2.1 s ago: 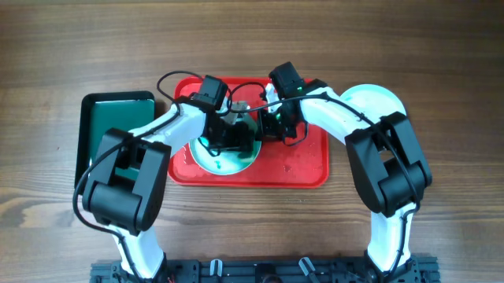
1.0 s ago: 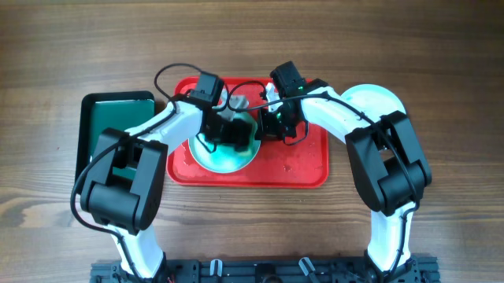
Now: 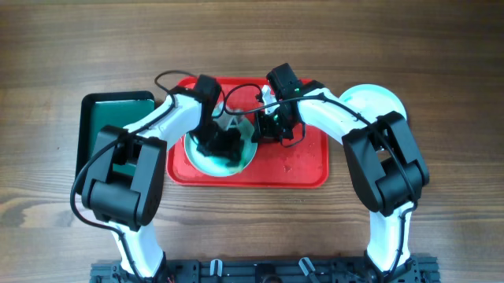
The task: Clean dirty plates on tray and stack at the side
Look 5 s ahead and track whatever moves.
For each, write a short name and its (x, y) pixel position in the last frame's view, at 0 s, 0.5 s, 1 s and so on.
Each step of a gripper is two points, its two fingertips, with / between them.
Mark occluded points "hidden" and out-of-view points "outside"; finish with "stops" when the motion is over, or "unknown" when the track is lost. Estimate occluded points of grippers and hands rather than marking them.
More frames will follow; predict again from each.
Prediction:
light teal plate: (220, 143) (228, 136) (254, 112) (270, 93) (255, 128) (261, 123) (265, 121) (265, 121) (284, 102) (299, 88) (303, 85)
green and yellow sponge: (234, 160) (197, 96) (191, 106) (192, 107) (192, 107) (212, 113) (240, 123) (227, 125) (219, 122) stops
robot's left gripper: (243, 159)/(243, 159) (191, 94)/(191, 94) (191, 102)/(191, 102) (192, 102)/(192, 102) (192, 102)/(192, 102) (204, 105)/(204, 105) (250, 115)/(250, 115) (225, 121)/(225, 121) (216, 113)/(216, 113) (223, 113)/(223, 113) (223, 113)/(223, 113)
robot's right gripper: (254, 141)/(254, 141) (259, 140)/(259, 140) (292, 100)/(293, 100) (289, 91)/(289, 91) (275, 121)/(276, 120) (298, 109)/(299, 109) (298, 109)/(299, 109) (298, 110)/(299, 110) (310, 106)/(310, 106) (324, 72)/(324, 72) (324, 71)/(325, 71)

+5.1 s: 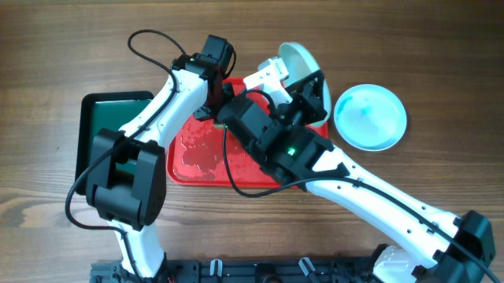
light teal plate: (303, 85) (313, 123) (343, 120) (369, 118) stops
green and yellow sponge: (220, 120) (201, 122) (159, 125) (122, 131) (120, 149) stops
robot's left gripper: (223, 113)/(223, 113) (223, 113)/(223, 113) (217, 112)/(217, 112) (119, 131)/(119, 131) (100, 136)/(136, 117) (128, 76)/(164, 60) (128, 76)/(164, 60) (129, 76)/(165, 60) (129, 77)/(165, 60) (129, 76)/(165, 60) (109, 108)/(156, 101)
robot's right gripper: (319, 74)/(319, 74) (391, 105)/(391, 105) (378, 115)/(399, 129) (306, 101)/(338, 102) (309, 98)/(345, 98) (345, 81)/(384, 89) (348, 97)/(396, 87) (336, 148)/(380, 130) (327, 160)/(366, 142) stops

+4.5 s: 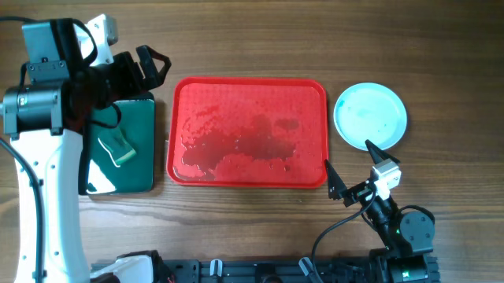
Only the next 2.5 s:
robot's left gripper: (130, 76)/(166, 60) (112, 114)/(157, 107) (119, 138)/(165, 138) (131, 152)/(172, 150) (131, 152)/(172, 150) unknown

